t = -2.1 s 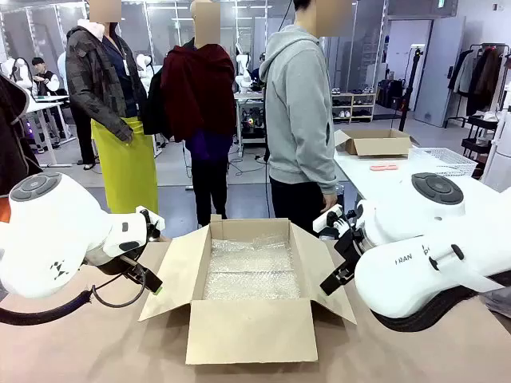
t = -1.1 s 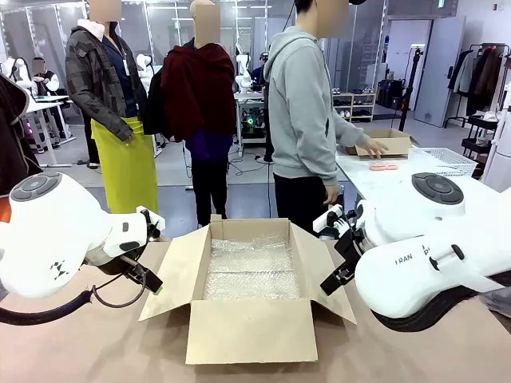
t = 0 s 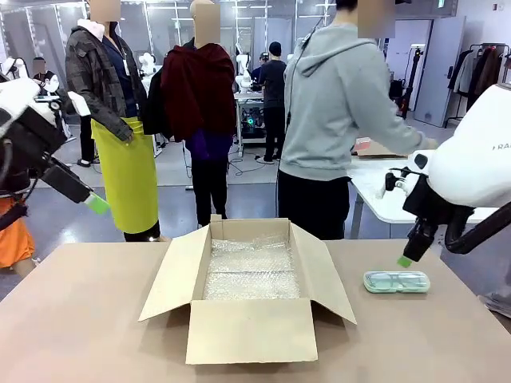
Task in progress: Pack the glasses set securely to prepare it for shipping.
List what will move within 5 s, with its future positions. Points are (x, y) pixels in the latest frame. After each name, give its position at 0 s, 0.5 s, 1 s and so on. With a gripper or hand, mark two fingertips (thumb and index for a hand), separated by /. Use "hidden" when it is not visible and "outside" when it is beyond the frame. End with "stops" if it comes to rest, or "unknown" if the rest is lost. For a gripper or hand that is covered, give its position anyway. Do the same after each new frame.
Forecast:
mint green glasses case: (397, 282) (397, 282) (397, 282) (397, 282) (397, 282) (397, 282) (396, 282) (396, 261) (395, 227) (335, 217) (277, 224)
pink glasses case: (359, 144) (362, 143) (362, 139) (360, 138) (360, 135) (361, 131) (362, 129) (362, 128) (361, 128) hidden hidden
hand on the left: (438, 148)/(445, 152) outside outside (380, 122)/(380, 129) (367, 120)/(367, 128) (368, 120)/(368, 126) (370, 119)/(370, 124) (368, 118)/(368, 124) (364, 117)/(365, 122) outside outside
robot's right gripper: (413, 240)/(401, 263) (407, 247)/(413, 274) (408, 248)/(416, 275) (404, 256)/(414, 280) (398, 271)/(406, 294) (395, 275)/(402, 297) (396, 282)/(401, 296) (396, 277)/(402, 291) (394, 229)/(400, 241) (343, 217)/(345, 228) (275, 222)/(274, 233)

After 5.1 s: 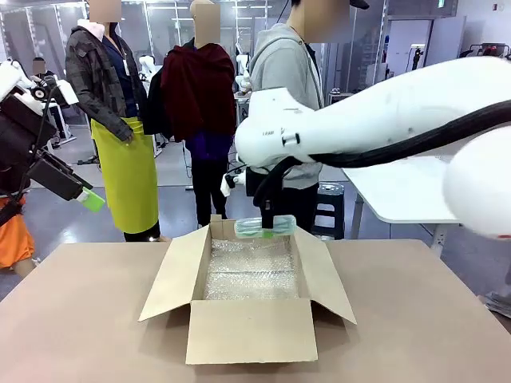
mint green glasses case: (265, 227) (254, 243) (258, 253) (259, 257) stops
pink glasses case: hidden hidden hidden hidden hidden hidden (318, 183) (320, 184) (322, 186) (325, 188) (327, 189)
hand on the left: outside outside outside (365, 129)/(368, 134) (365, 128)/(368, 132) outside (316, 182)/(312, 189) (318, 184)/(314, 191) (322, 186)/(317, 195) (325, 189)/(320, 199) (328, 190)/(323, 200)
robot's right gripper: (269, 226)/(268, 237) (258, 244)/(256, 255) (260, 248)/(259, 263) (261, 245)/(260, 263) (262, 246)/(261, 263) (262, 246)/(261, 264) (261, 242)/(260, 260) (262, 206)/(259, 222) (303, 169)/(288, 184) (385, 184)/(358, 196) (437, 224)/(400, 228)

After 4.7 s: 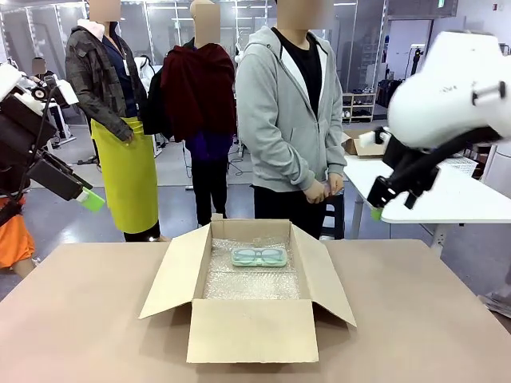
robot's right gripper: (405, 206)/(374, 215) (446, 225)/(407, 228) stops

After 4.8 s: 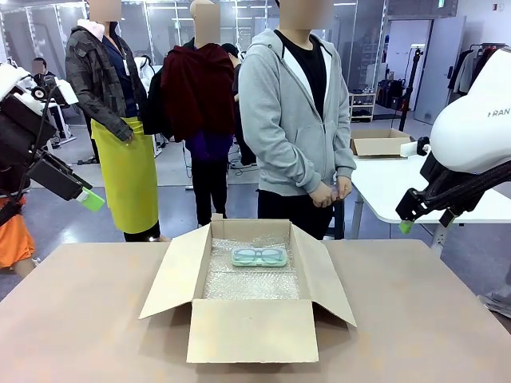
pink glasses case: (332, 191) (332, 191) (332, 191) (331, 191) (327, 192) (323, 193) (327, 192) (330, 192) (337, 203) (361, 237) (384, 264)
hand on the left: (335, 194)/(330, 204) (334, 194)/(329, 204) (333, 194)/(329, 204) (333, 194)/(328, 204) (327, 195)/(323, 205) (323, 195)/(318, 205) (328, 194)/(324, 205) (333, 196)/(328, 206) (339, 204)/(335, 215) (352, 232)/(355, 244) (369, 257)/(377, 270)
hand on the right: (341, 192)/(343, 199) (340, 192)/(342, 199) (340, 192)/(341, 199) (339, 192)/(341, 199) (335, 193)/(336, 199) (331, 195)/(333, 201) (336, 193)/(338, 199) (340, 193)/(341, 199) (340, 193)/(343, 199) (329, 188)/(332, 194) outside

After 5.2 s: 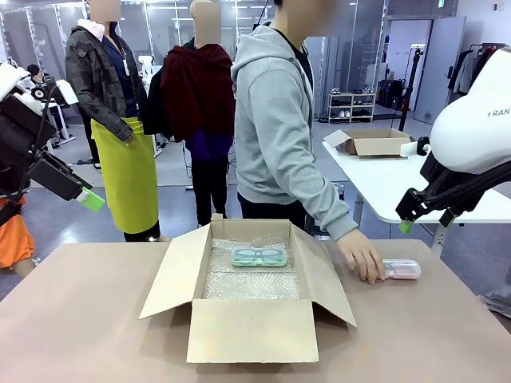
pink glasses case: (390, 270) (390, 270) (390, 270) (390, 270) (390, 270) (390, 270) (390, 270) (390, 270) (390, 267) (390, 262) (389, 253)
hand on the left: (375, 263)/(383, 278) (354, 220)/(356, 233) (330, 215)/(326, 223) (365, 191)/(362, 200) (380, 189)/(384, 197) (372, 181)/(374, 189) (363, 181)/(359, 189) outside outside outside outside
hand on the right: outside (326, 177)/(327, 183) outside outside (335, 174)/(335, 180) outside outside outside outside outside (364, 136)/(368, 140)
robot's right gripper: (443, 226)/(405, 230) (443, 226)/(405, 230) (438, 221)/(408, 229) (427, 216)/(400, 224) (409, 220)/(409, 236) (403, 231)/(415, 249) (393, 249)/(403, 269) (389, 258)/(398, 279) (388, 264)/(395, 282) (392, 273)/(395, 282) (391, 247)/(395, 260)

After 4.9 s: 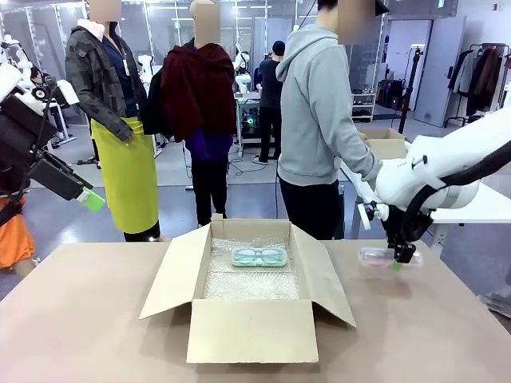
pink glasses case: (390, 258) (384, 233) (357, 234) (317, 252) (278, 271) (263, 285) (263, 290) stops
open brown cardboard box: (374, 144) hidden hidden hidden hidden hidden hidden hidden hidden hidden (395, 168)
hand on the left: outside outside outside outside (412, 192)/(418, 195) (408, 139)/(415, 142) (401, 88)/(405, 93) (402, 94)/(407, 98) outside outside outside
hand on the right: (364, 136)/(368, 140) outside outside outside outside outside (350, 140)/(357, 142) (356, 135)/(363, 137) outside outside outside
robot's left gripper: (97, 210)/(88, 193) (97, 210)/(88, 193) (97, 210)/(88, 193) (97, 210)/(88, 193) (97, 210)/(88, 193) (97, 210)/(88, 193) (97, 210)/(88, 193) (97, 210)/(88, 193) (97, 210)/(88, 193) (97, 209)/(88, 193) (101, 186)/(90, 184)
robot's right gripper: (390, 254)/(395, 268) (395, 227)/(397, 239) (331, 229)/(327, 242) (282, 246)/(275, 260) (267, 266)/(260, 280) (269, 283)/(262, 302) (267, 277)/(259, 298) (268, 278)/(260, 299) (268, 278)/(260, 299) (268, 278)/(261, 298) (293, 225)/(279, 242)

